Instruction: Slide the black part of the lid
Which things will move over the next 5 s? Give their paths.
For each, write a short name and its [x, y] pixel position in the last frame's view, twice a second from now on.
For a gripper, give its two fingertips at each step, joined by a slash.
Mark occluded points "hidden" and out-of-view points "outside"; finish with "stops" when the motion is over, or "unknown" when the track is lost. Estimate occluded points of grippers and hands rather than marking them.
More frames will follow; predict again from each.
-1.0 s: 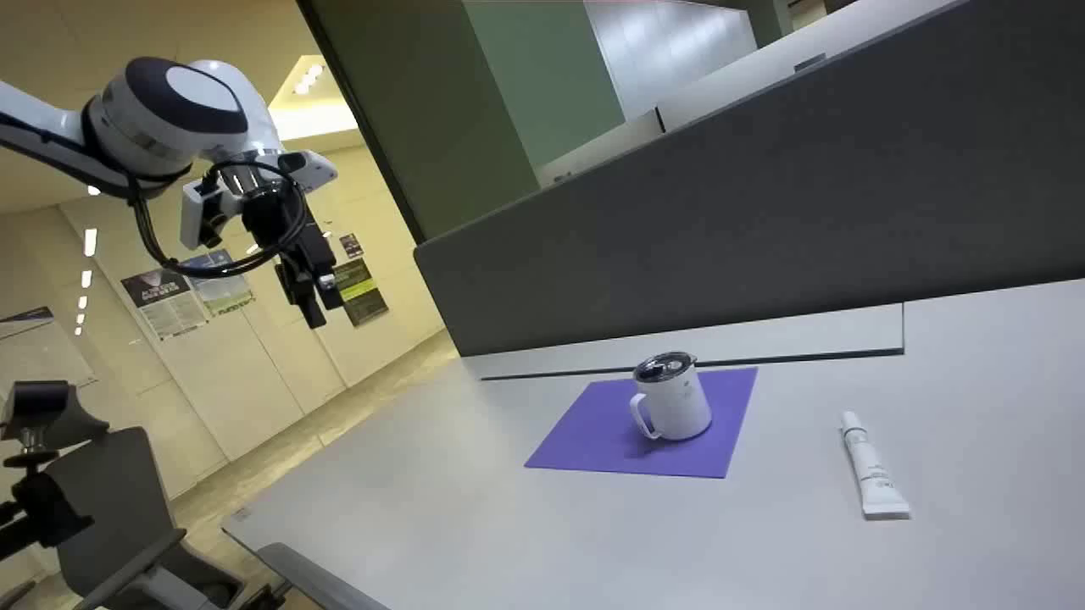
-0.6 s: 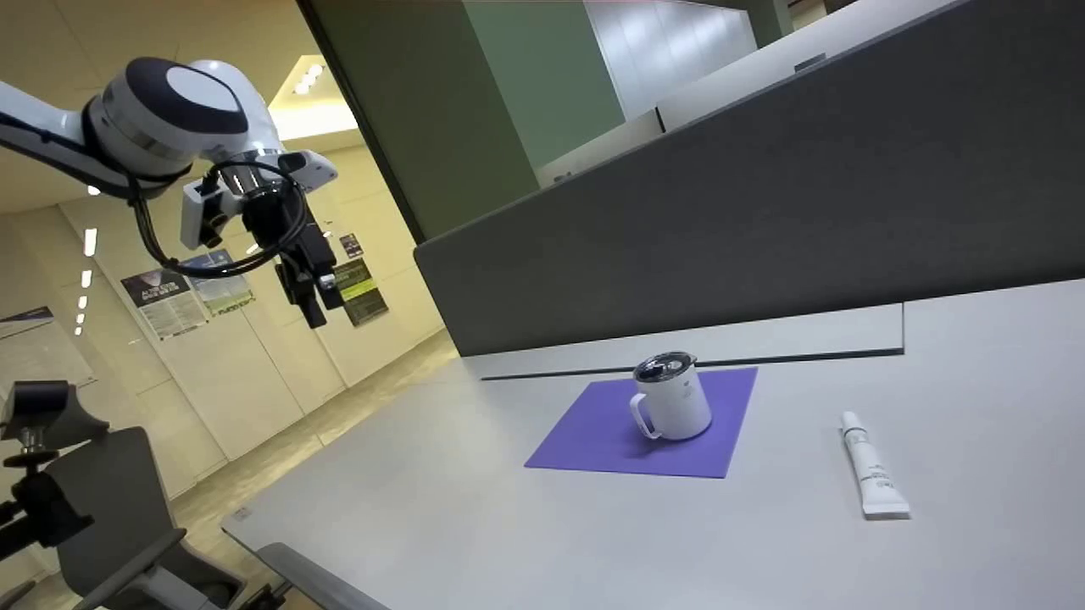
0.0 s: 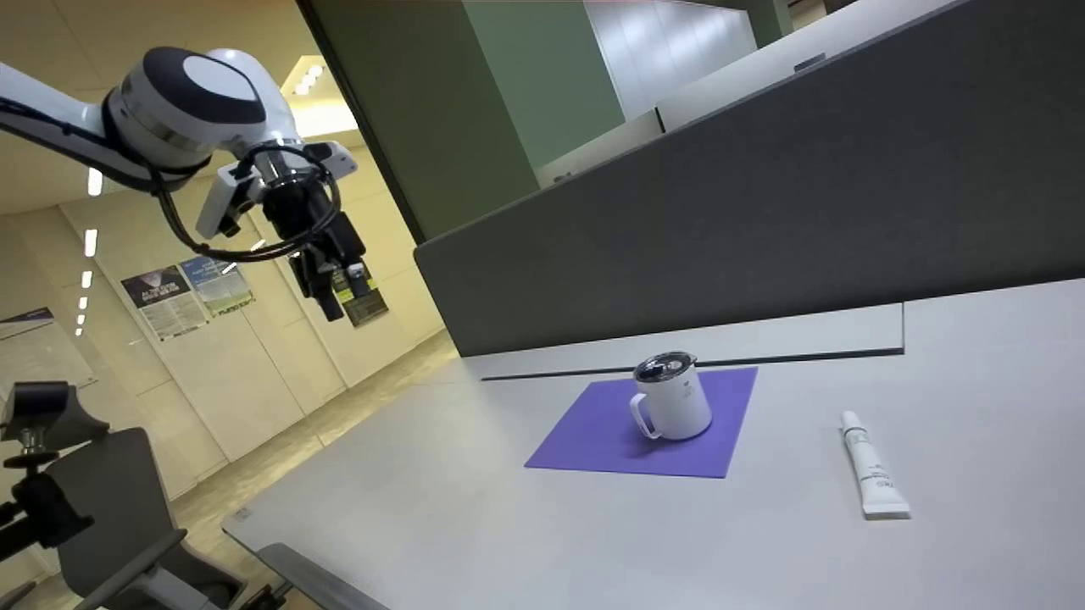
gripper: [365, 295]/[339, 317] [494, 207]/[455, 246] [525, 190]/[485, 229] [524, 188]/[484, 228] [562, 183]/[517, 222] [611, 253]/[583, 268] [619, 309]/[617, 310] [625, 335]/[624, 335] [622, 339]/[622, 339] [625, 348]/[625, 348] [644, 364]/[644, 364]

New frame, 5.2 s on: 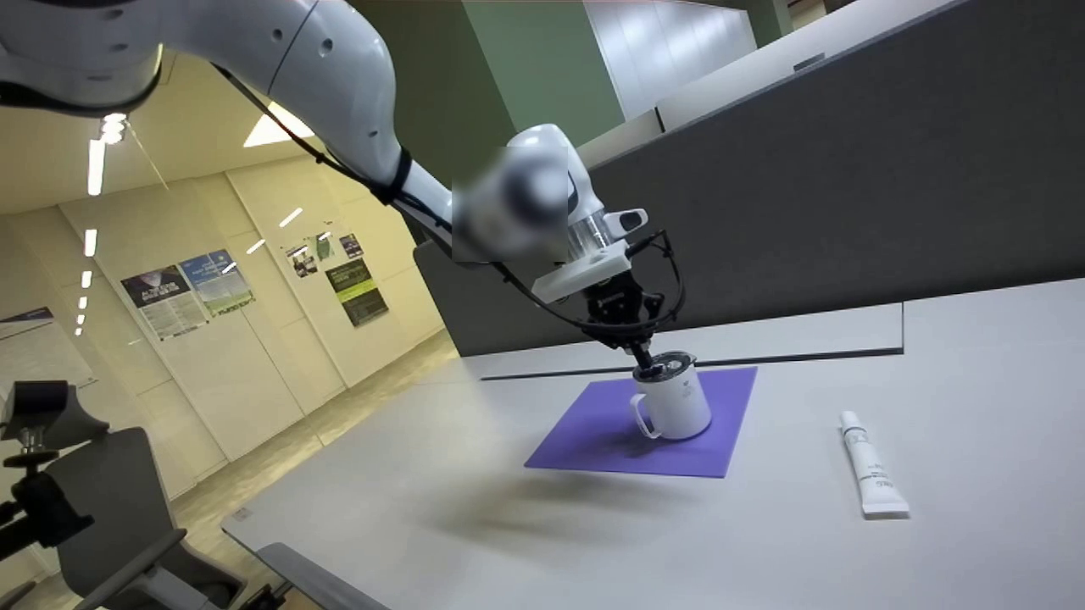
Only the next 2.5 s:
gripper: [649, 365]/[649, 365] [653, 370]/[653, 370] [657, 368]/[656, 369] [662, 367]/[661, 367] [661, 366]/[661, 366] [657, 311]/[646, 314]

